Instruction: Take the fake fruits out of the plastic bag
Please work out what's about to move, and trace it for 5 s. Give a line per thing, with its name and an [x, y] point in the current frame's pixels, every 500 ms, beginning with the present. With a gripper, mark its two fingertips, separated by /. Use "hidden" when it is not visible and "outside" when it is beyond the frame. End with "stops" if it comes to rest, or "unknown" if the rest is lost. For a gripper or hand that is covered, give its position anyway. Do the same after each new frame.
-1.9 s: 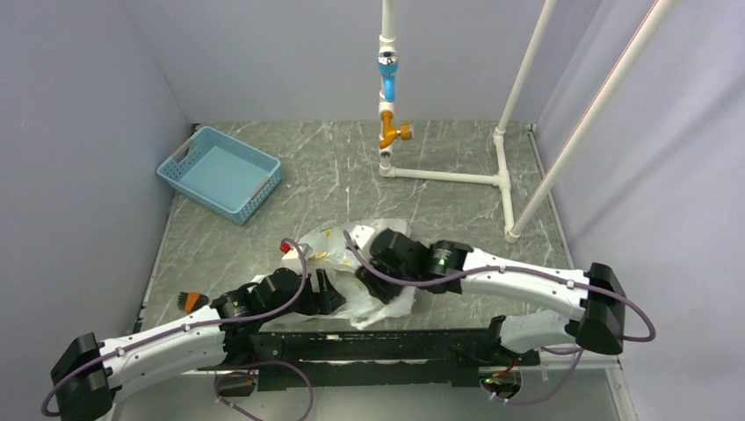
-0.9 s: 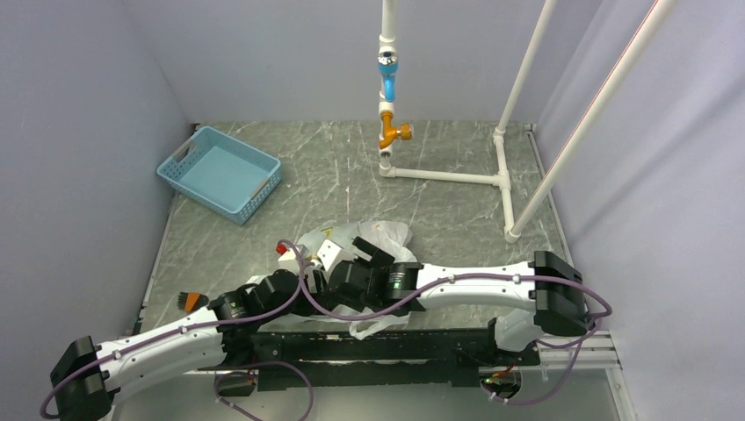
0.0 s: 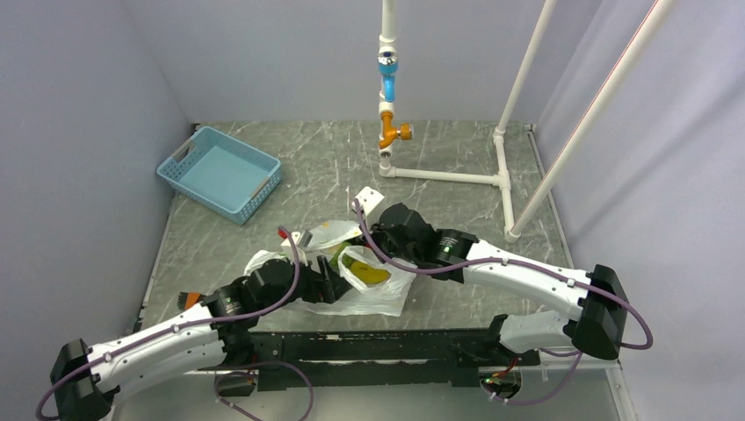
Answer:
white plastic bag: [338, 272] [343, 276] [349, 279] [354, 281] [358, 278] [362, 276] [360, 276] [355, 272] [357, 273] [354, 285] [357, 290]
yellow star fruit: [368, 272] [365, 269] [371, 283] [371, 287] [372, 290] hidden hidden hidden [368, 288] stops
robot's left gripper: [330, 280]/[352, 283] [353, 267]/[366, 269] [354, 297]/[365, 301] [346, 279]/[373, 289] [360, 273]/[389, 282] [361, 284]/[391, 296] [348, 288]/[375, 296] [355, 280]/[373, 285] [349, 275]/[364, 278] [334, 302]/[352, 306] [343, 286]/[366, 289]
robot's right gripper: [366, 241]/[366, 241] [364, 256]/[364, 256] [375, 262]/[375, 262] [385, 277]/[385, 277] [385, 281]/[385, 281] [386, 278]/[386, 278] [386, 278]/[386, 278] [386, 278]/[386, 278] [386, 283]/[386, 283] [383, 307]/[383, 307] [381, 304]/[381, 304]

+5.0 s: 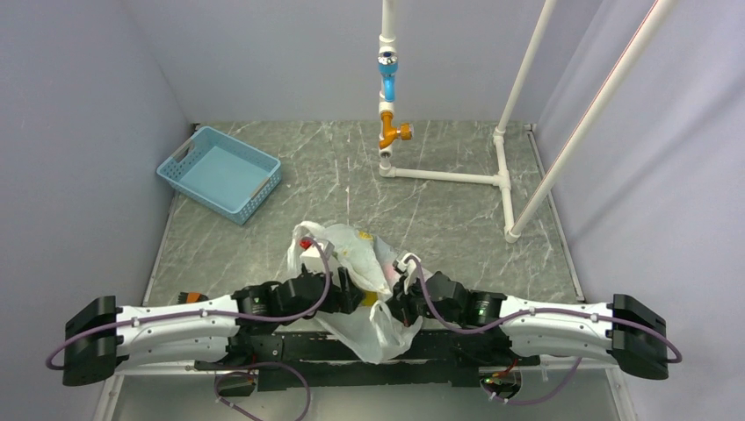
white plastic bag: [357, 291] [356, 286] [362, 285] [360, 283] [355, 280] [361, 278] [360, 278] [359, 276] stops
yellow star fruit: [365, 292] [368, 290] [370, 290] [367, 290] [357, 294] [332, 274] [288, 202] [232, 180] [229, 179] stops
robot's left gripper: [340, 289]/[364, 293] [342, 288]/[370, 287] [357, 283]/[380, 282] [365, 274]/[377, 274] [351, 280]/[361, 281] [324, 258]/[333, 260] [272, 186]/[287, 184] [213, 171]/[223, 164] [217, 178]/[229, 168] [215, 182]/[234, 167] [253, 224]/[275, 220]
robot's right gripper: [380, 307]/[380, 307] [383, 298]/[383, 297] [383, 297]/[383, 297] [385, 294]/[385, 294] [387, 286]/[388, 286] [389, 282]/[389, 282] [391, 281]/[391, 281] [391, 279]/[391, 279] [392, 274]/[392, 274] [389, 271]/[389, 270] [390, 268]/[390, 268]

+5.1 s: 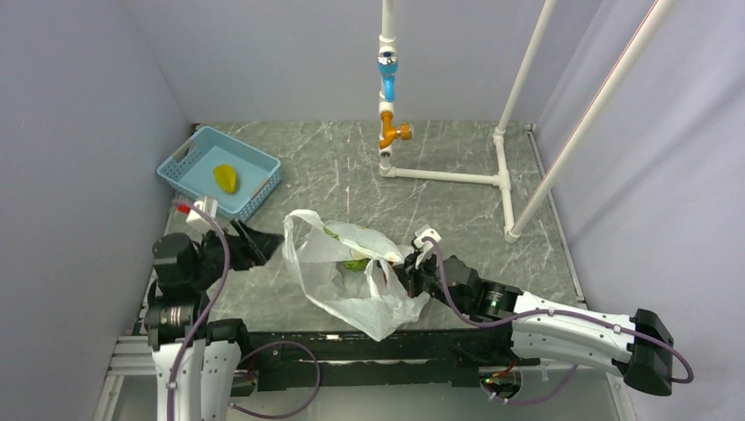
white plastic bag: [355, 273] [354, 269] [356, 273] [355, 272] [355, 265] [355, 255] [354, 252] [354, 262] [351, 268] [354, 277] [352, 281]
green fruit: [355, 263] [353, 260] [354, 260] [356, 260] hidden hidden [367, 242] [360, 245] [358, 250] hidden hidden
robot's left gripper: [261, 238]/[281, 235] [276, 239]/[291, 242] [333, 258]/[350, 265] [342, 270]/[356, 272] [338, 261]/[365, 261] [341, 249]/[372, 246] [350, 244]/[366, 243] [331, 262]/[341, 263] [324, 282]/[336, 283] stops
robot's right gripper: [391, 267]/[391, 267] [388, 263]/[388, 263] [387, 263]/[387, 263] [389, 268]/[389, 268] [387, 267]/[387, 267] [385, 267]/[385, 267] [389, 267]/[389, 267] [394, 271]/[394, 271] [373, 275]/[388, 255] [323, 275]/[335, 249] [379, 311]/[385, 307]

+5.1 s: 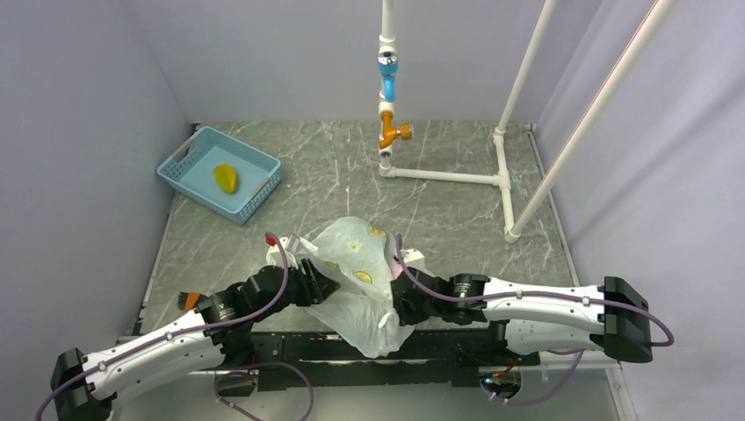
white plastic bag: [352, 281] [359, 287] [358, 288] [358, 289] [358, 289] [360, 277] [362, 263] [353, 264] [347, 262] [351, 260] [371, 267]
robot's left gripper: [327, 285]/[338, 284] [332, 285]/[343, 285] [336, 288]/[348, 288] [337, 285]/[349, 285] [336, 283]/[347, 284] [324, 270]/[339, 271] [324, 263]/[342, 274] [357, 267]/[366, 272] [358, 271]/[372, 278] [379, 263]/[402, 273] [389, 276]/[404, 282]
robot's right gripper: [392, 315]/[400, 312] [383, 295]/[416, 283] [383, 327]/[417, 329] [371, 326]/[401, 335] [390, 330]/[390, 330] [393, 268]/[393, 268] [379, 263]/[379, 263] [386, 266]/[386, 266] [364, 249]/[364, 249] [372, 238]/[372, 238] [399, 252]/[399, 252]

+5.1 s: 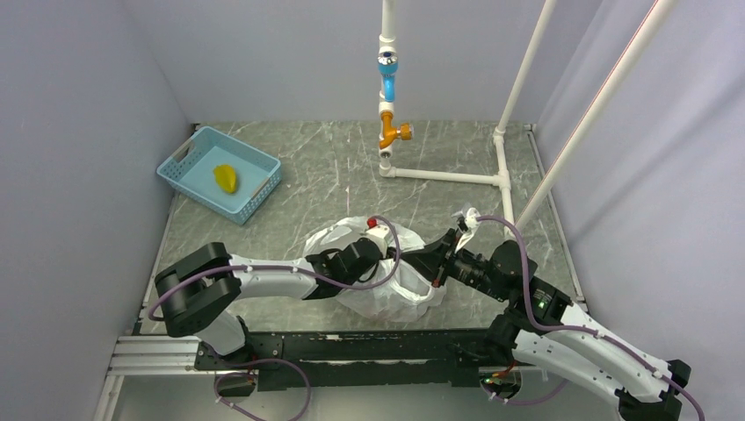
white plastic bag: [375, 269] [371, 268] [368, 272] [363, 277] [359, 285] [357, 287] [354, 279] [354, 273] [359, 278] stops
red tomato: hidden hidden [375, 302] [374, 303] [374, 306] [373, 301] [371, 286] [371, 276] [371, 275] [376, 269] hidden
robot's left gripper: [387, 278]/[399, 283] [388, 265]/[389, 265] [378, 262]/[378, 262] [355, 283]/[366, 288] [366, 318]/[376, 323] [336, 292]/[354, 294] [332, 282]/[350, 282] [339, 276]/[355, 278] [347, 281]/[364, 284] [366, 269]/[386, 275] [357, 266]/[383, 274]
robot's right gripper: [401, 253]/[401, 253] [397, 265]/[397, 265] [398, 281]/[398, 281] [398, 306]/[410, 296] [350, 293]/[366, 276] [403, 335]/[404, 335] [410, 308]/[423, 307] [388, 276]/[417, 257] [394, 282]/[420, 267] [403, 265]/[403, 265] [403, 265]/[403, 265]

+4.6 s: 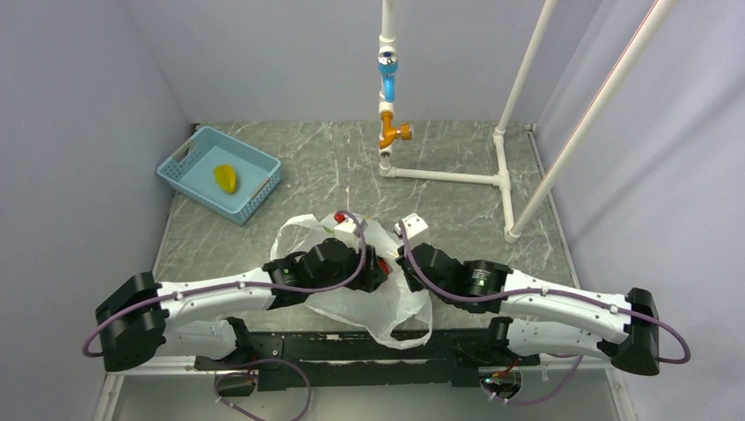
white plastic bag: [360, 279] [364, 278] [367, 277] [365, 277] [360, 277] [356, 276] [352, 276] [349, 275] stops
red tomato: [376, 269] hidden hidden [371, 276] [358, 274] [302, 214] [235, 178] [224, 181] [232, 189] [243, 186] [245, 183]
robot's left gripper: [366, 269]/[386, 276] [357, 266]/[383, 274] [362, 270]/[390, 276] [361, 269]/[385, 276] [354, 257]/[379, 264] [310, 218]/[336, 226] [215, 174]/[244, 164] [210, 180]/[230, 167] [219, 186]/[237, 174] [216, 190]/[240, 174] [219, 177]/[247, 167]

